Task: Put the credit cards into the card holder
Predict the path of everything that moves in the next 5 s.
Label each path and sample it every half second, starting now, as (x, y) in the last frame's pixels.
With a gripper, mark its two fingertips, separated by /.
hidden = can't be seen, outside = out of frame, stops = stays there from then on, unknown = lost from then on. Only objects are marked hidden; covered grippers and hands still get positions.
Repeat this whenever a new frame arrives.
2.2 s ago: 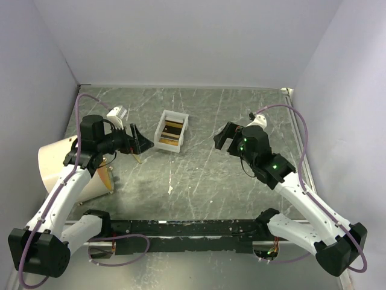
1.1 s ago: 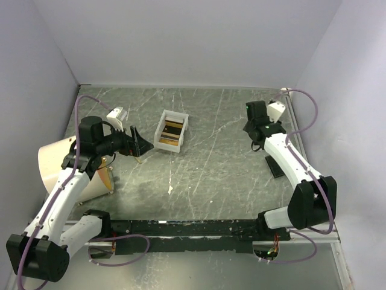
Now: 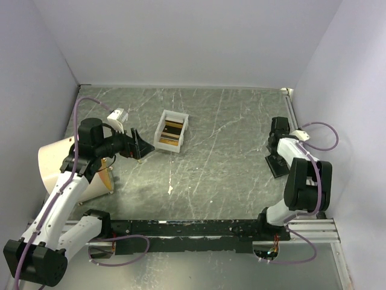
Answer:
black card holder wallet: (277, 165) (266, 163) (239, 158) (217, 168) (216, 169) (206, 172) (202, 173) (202, 173) (202, 171) (214, 169) (231, 169)
robot's left gripper: (141, 144)/(154, 148) (140, 145)/(154, 149) (147, 145)/(160, 150) (148, 145)/(162, 150) (148, 145)/(162, 150) (148, 145)/(162, 150) (147, 145)/(162, 150) (147, 144)/(161, 149) (147, 145)/(161, 150) (147, 146)/(161, 150) (137, 141)/(153, 145)
robot's right gripper: (275, 152)/(282, 161) (263, 153)/(271, 160) (229, 151)/(238, 155) (206, 165)/(217, 166) (210, 167)/(227, 165) (202, 175)/(215, 174) (203, 173)/(214, 172) (202, 172)/(214, 173) (201, 173)/(204, 173) (218, 158)/(220, 158) (234, 166)/(236, 165)

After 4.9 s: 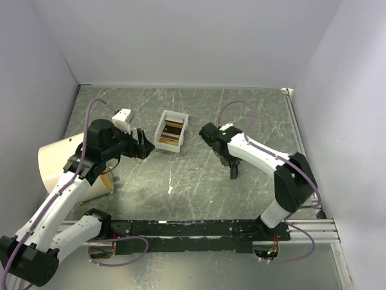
black card holder wallet: (233, 167) (221, 178) (214, 178) (214, 178) (212, 179) (207, 180) (201, 182) (196, 184) stops
robot's left gripper: (138, 142)/(154, 146) (131, 139)/(148, 142) (136, 141)/(152, 144) (155, 151)/(166, 154) (175, 163)/(184, 166) (186, 176)/(194, 178) (189, 179)/(198, 180) (191, 181)/(200, 182) (190, 183)/(198, 184) (189, 184)/(197, 186) (190, 185)/(194, 186)
robot's right gripper: (235, 164)/(237, 163) (204, 179)/(210, 176) (199, 172)/(207, 169) (217, 168)/(225, 169) (216, 177)/(225, 178) (212, 180)/(215, 181) (206, 181)/(208, 181) (200, 184)/(202, 184) stops

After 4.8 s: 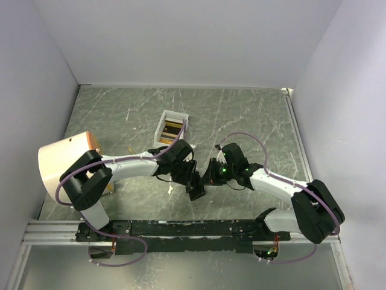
robot's left gripper: (189, 185)/(195, 187) (192, 185)/(192, 185) (188, 185)/(188, 185) (188, 175)/(188, 175) (189, 174)/(189, 174) (188, 175)/(188, 175) (184, 173)/(184, 173) (178, 176)/(178, 176) stops
robot's right gripper: (200, 182)/(202, 183) (200, 182)/(202, 183) (201, 180)/(203, 180) (201, 176)/(209, 177) (193, 181)/(202, 181) (191, 176)/(201, 177) (198, 178)/(201, 178) (203, 177)/(213, 177) (187, 171)/(196, 172) (185, 181)/(196, 182) (184, 182)/(196, 183)

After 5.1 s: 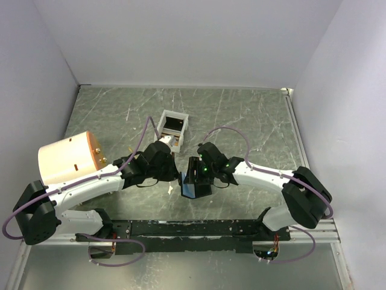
robot's left gripper: (179, 176)/(179, 176) (179, 176)/(179, 176) (179, 176)/(179, 176) (170, 179)/(176, 179) (169, 180)/(180, 180) (171, 183)/(182, 182) (178, 183)/(180, 183) (171, 182)/(183, 182) (176, 182)/(182, 182) (178, 176)/(179, 176) (177, 179)/(178, 179)
robot's right gripper: (184, 182)/(196, 183) (184, 183)/(194, 184) (192, 184)/(200, 184) (197, 183)/(200, 183) (202, 184)/(203, 184) (201, 184)/(203, 184) (201, 184)/(203, 184) (203, 184)/(206, 185) (204, 184)/(206, 185) (199, 174)/(208, 175) (185, 181)/(198, 182)

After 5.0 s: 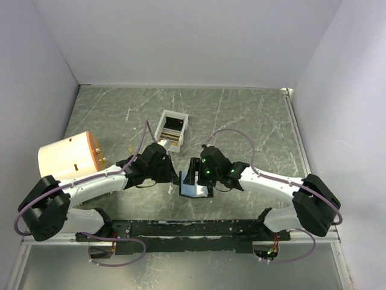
robot's left gripper: (177, 179)/(178, 179) (177, 178)/(178, 178) (177, 178)/(178, 178) (177, 178)/(178, 178) (177, 178)/(178, 178) (169, 178)/(178, 177) (163, 156)/(172, 155) (154, 143)/(165, 143) (146, 127)/(154, 127) (156, 128)/(161, 128) (161, 129)/(162, 129)
robot's right gripper: (184, 182)/(197, 183) (183, 184)/(195, 185) (185, 185)/(197, 185) (192, 182)/(209, 182) (195, 177)/(208, 177) (187, 181)/(198, 181) (185, 180)/(195, 180) (179, 164)/(190, 163) (178, 151)/(190, 150) (183, 152)/(196, 151) (187, 151)/(201, 149)

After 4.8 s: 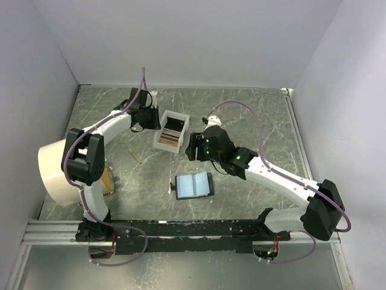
white bin with cards: (172, 132) (181, 140) (185, 145) (186, 145) (186, 146) (187, 146) (188, 145) (192, 142) stops
robot's left gripper: (160, 128)/(161, 128) (171, 134)/(172, 134) (171, 133)/(176, 134) (135, 103)/(149, 101) (109, 118)/(126, 115) (101, 119)/(120, 115) stops
robot's right gripper: (186, 151)/(199, 149) (188, 150)/(201, 148) (184, 150)/(199, 144) (181, 147)/(196, 138) (180, 150)/(193, 139) (181, 152)/(194, 139) (189, 146)/(200, 136) (193, 140)/(203, 130) (193, 138)/(205, 127) (198, 134)/(207, 126) (197, 134)/(208, 125)

